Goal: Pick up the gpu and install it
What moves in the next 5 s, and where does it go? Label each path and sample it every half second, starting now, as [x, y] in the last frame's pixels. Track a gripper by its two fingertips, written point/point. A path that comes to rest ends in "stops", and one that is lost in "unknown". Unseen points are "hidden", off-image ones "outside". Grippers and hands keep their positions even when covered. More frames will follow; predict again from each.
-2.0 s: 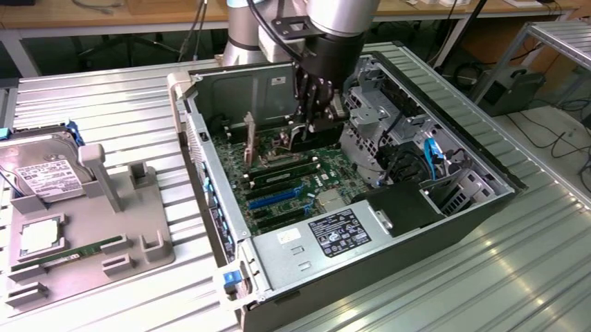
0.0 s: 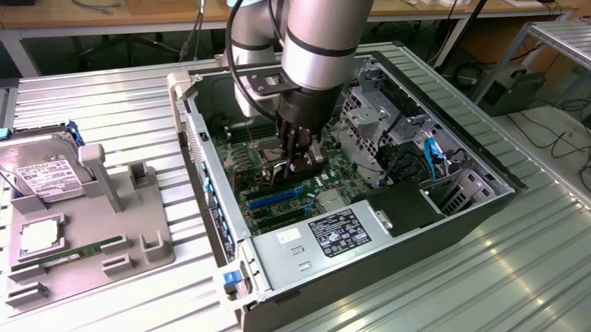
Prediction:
graphics card: [284, 170] [283, 173] [282, 176] [281, 179] [280, 181] [279, 182] stops
gripper: [287, 165]/[291, 173] [286, 169]/[290, 177] [284, 172]/[288, 180] [283, 176]/[286, 183] [282, 177]/[285, 185] [279, 179]/[283, 186] [277, 180]/[281, 188] stops

